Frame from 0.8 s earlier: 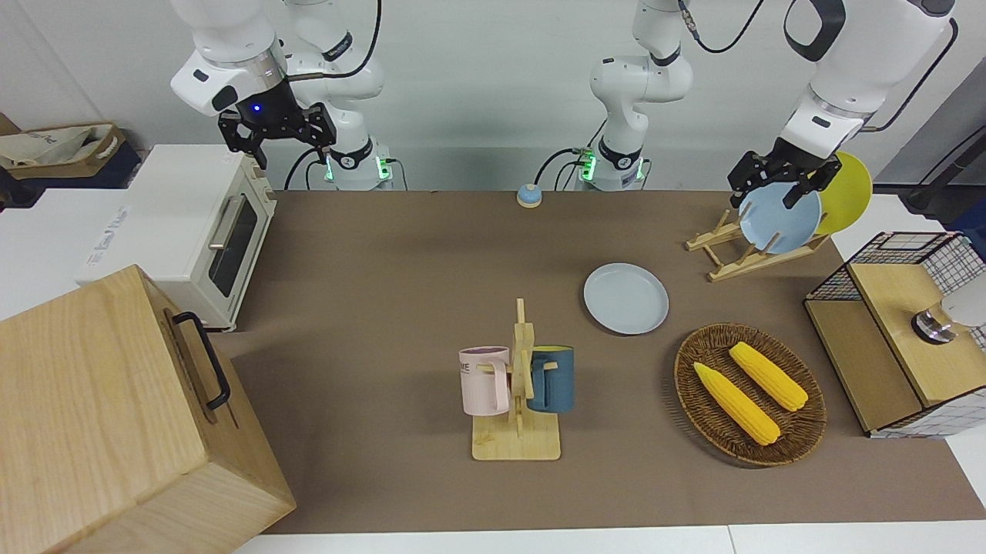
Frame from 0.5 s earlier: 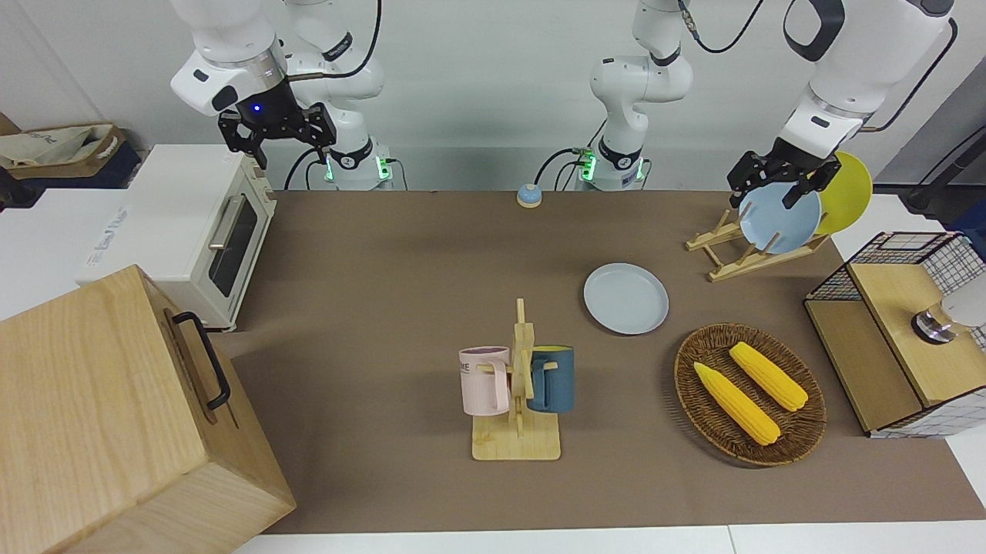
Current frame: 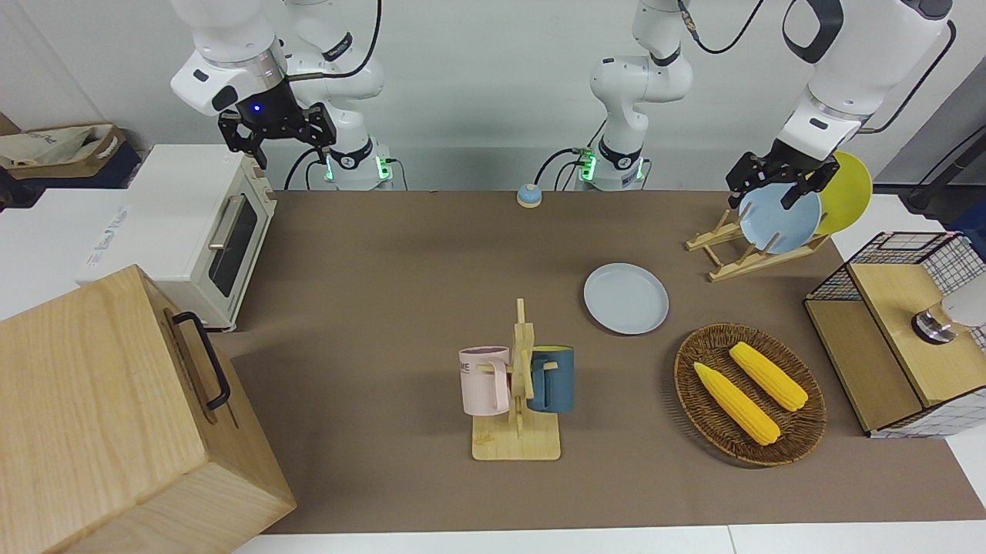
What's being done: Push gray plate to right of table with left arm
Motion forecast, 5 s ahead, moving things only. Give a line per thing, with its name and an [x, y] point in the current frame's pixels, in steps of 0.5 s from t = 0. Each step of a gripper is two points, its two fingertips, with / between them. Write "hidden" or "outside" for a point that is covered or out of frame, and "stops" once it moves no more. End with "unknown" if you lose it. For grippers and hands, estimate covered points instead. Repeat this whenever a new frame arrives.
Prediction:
gray plate: [626, 299] [626, 299] [626, 299] [626, 299] [626, 299] [626, 299] [626, 299] [625, 297] [618, 292] [596, 292] [565, 290]
right gripper: [733, 208]/[786, 209] [713, 226]/[764, 226] [693, 243]/[742, 243] [675, 260]/[720, 260] [653, 275]/[696, 275] [646, 282]/[685, 281] [642, 288]/[681, 287] [647, 290]/[674, 288] [652, 291]/[657, 289] [630, 291]/[634, 289] [599, 289]/[603, 287]

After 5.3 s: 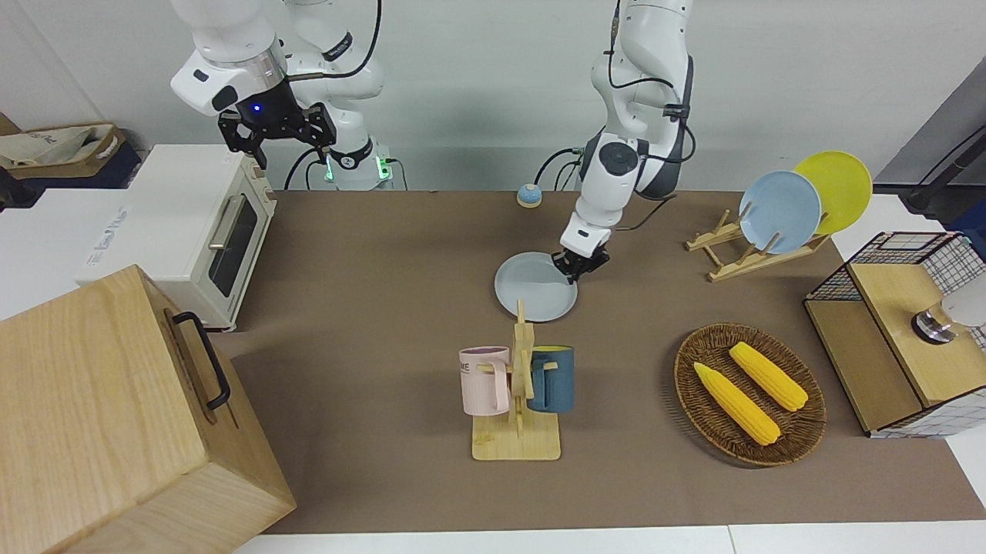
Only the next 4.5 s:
gray plate: [536, 286] [492, 283] [456, 286] [432, 286] [413, 286] stops
right gripper: [570, 285]/[575, 283] [525, 280]/[529, 277] [490, 280]/[495, 277] [466, 280]/[473, 277] [447, 280]/[456, 277] [435, 277]/[459, 271] [437, 271]/[478, 262] [473, 263]/[516, 254] [527, 247]/[574, 240] [592, 225]/[641, 221]

